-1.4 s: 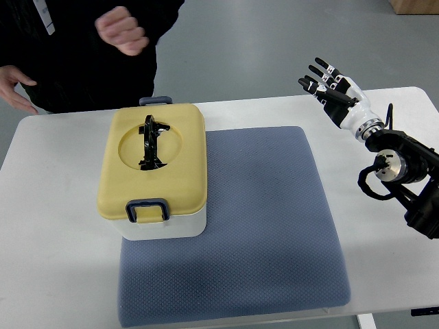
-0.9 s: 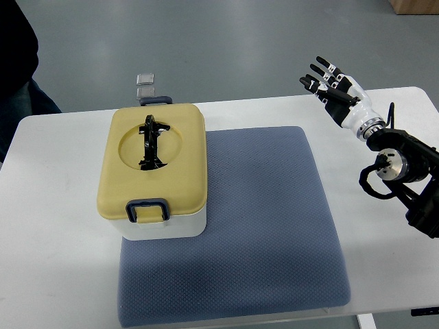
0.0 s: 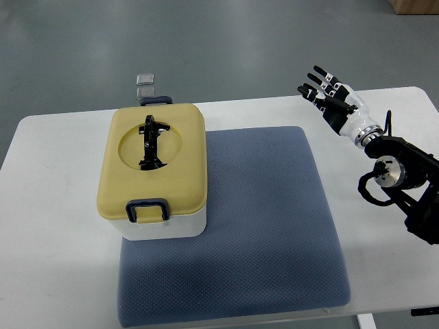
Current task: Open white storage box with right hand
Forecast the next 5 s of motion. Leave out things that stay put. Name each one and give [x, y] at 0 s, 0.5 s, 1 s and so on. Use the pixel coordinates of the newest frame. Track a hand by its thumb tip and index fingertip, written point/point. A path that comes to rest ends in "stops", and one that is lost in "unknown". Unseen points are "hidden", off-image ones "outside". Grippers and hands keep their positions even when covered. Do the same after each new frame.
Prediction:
white and black robot hand: [299, 88]/[305, 84] [299, 86]/[304, 82] [297, 85]/[301, 80] [291, 83]/[296, 74] [265, 73]/[268, 46] [222, 92]/[205, 46] [192, 119]/[135, 73] [174, 133]/[104, 109] [180, 147]/[118, 146] [167, 146]/[128, 149] [163, 146]/[138, 150]

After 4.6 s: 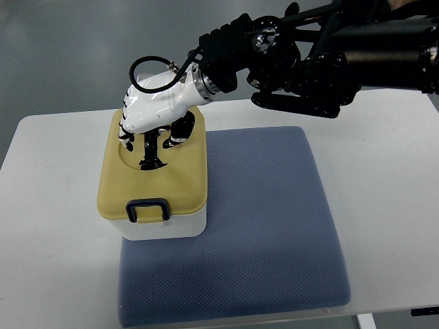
yellow lid with black handle: [153, 160] [153, 160] [154, 158] [145, 156] [154, 144] [210, 124] [265, 104] [267, 134] [268, 164] [269, 176] [269, 176]
white and black robot hand: [165, 146]/[130, 149] [163, 145]/[140, 150] [161, 140]/[145, 145] [152, 127]/[137, 133] [168, 107]/[152, 111] [229, 93]/[215, 93] [291, 78]/[278, 75] [287, 114]/[265, 104] [284, 150]/[252, 133] [279, 135]/[239, 102] [260, 72]/[244, 34]

